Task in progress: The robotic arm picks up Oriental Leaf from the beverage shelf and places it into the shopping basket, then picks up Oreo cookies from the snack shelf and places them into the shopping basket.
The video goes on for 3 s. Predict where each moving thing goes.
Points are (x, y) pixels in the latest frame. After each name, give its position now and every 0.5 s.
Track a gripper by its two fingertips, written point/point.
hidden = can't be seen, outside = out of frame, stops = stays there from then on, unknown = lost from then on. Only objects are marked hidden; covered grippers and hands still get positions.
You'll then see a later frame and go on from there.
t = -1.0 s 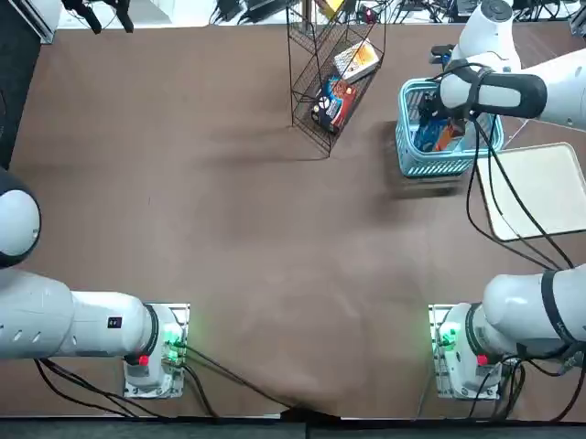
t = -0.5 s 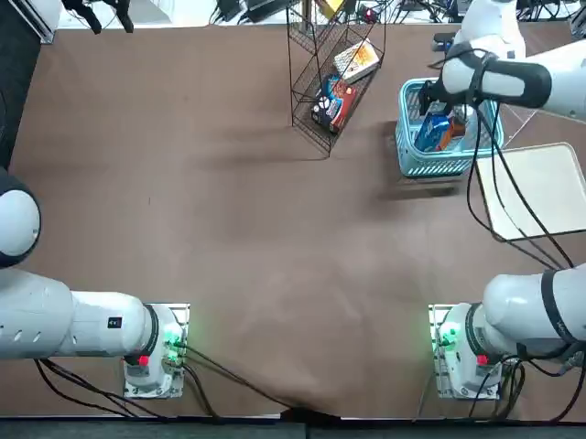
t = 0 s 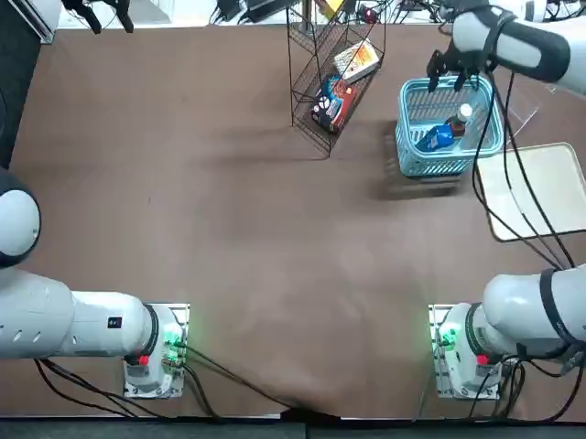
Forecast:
right gripper: (431, 91)/(457, 91) (446, 66)/(475, 64) (461, 53)/(493, 51) (480, 48)/(513, 47) (500, 42)/(535, 42) (502, 38)/(537, 37) (504, 34)/(538, 33)

